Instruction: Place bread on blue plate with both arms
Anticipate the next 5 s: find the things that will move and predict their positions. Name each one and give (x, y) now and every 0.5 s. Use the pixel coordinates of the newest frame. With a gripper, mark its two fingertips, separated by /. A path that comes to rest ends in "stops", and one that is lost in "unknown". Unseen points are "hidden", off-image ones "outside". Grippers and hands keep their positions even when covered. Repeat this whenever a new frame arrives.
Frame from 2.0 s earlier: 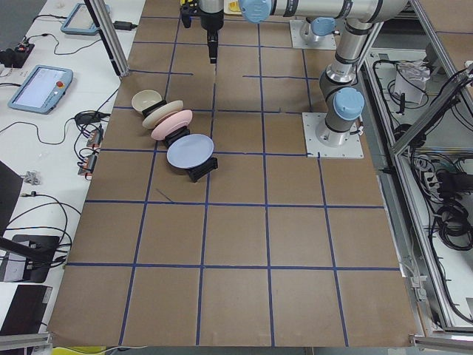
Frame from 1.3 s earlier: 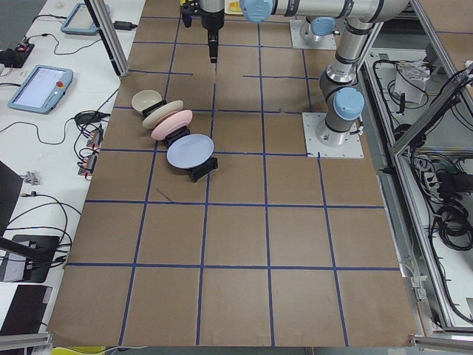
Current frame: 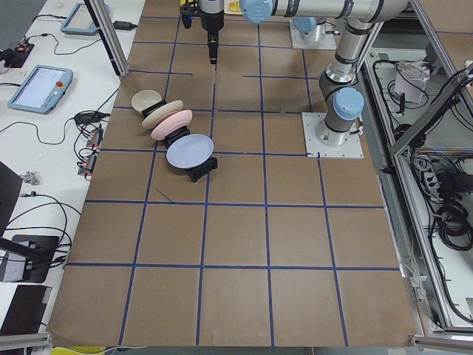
blue plate: (190, 151) (190, 151) (190, 151) (190, 151) (190, 151) (190, 151) (190, 151) (190, 151) (190, 150) (191, 146) (193, 135)
left gripper: (213, 64)/(213, 61) (208, 89)/(207, 84) (202, 121)/(200, 115) (195, 142)/(192, 136) (188, 163)/(185, 156) (185, 172)/(181, 165) (184, 176)/(180, 169) (182, 179)/(178, 173) (181, 176)/(179, 172) (181, 168)/(180, 166) (181, 155)/(180, 153)

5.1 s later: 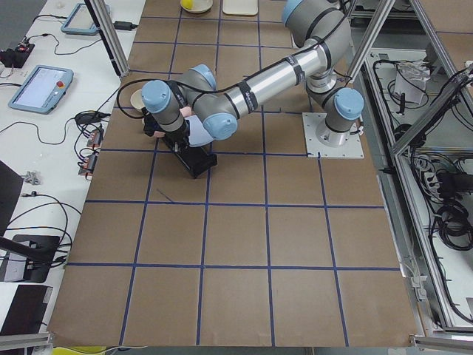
blue plate: (194, 132) (204, 103) (211, 78) (209, 62) (211, 60) (215, 68) (217, 74) stops
yellow bread: hidden hidden hidden hidden hidden hidden hidden (220, 33) (211, 59) (213, 64) (215, 72)
left gripper: (181, 152)/(180, 149) (196, 120)/(194, 118) (207, 92)/(206, 90) (212, 73)/(211, 71) (212, 67)/(212, 65) (210, 71)/(209, 68) (205, 74)/(205, 71) (200, 76)/(199, 71) (208, 67)/(207, 63) (210, 69)/(210, 64) (212, 71)/(211, 66)
right gripper: outside outside outside outside outside outside outside (218, 36)/(218, 33) (210, 62)/(210, 58) (212, 67)/(212, 64) (213, 70)/(213, 65)

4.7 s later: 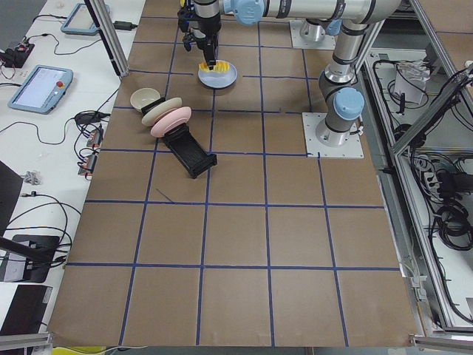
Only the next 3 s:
yellow bread: (214, 67) (215, 76) stops
left gripper: (211, 70)/(211, 65) (212, 71)/(211, 67) (216, 70)/(215, 66) (220, 69)/(219, 65) stops

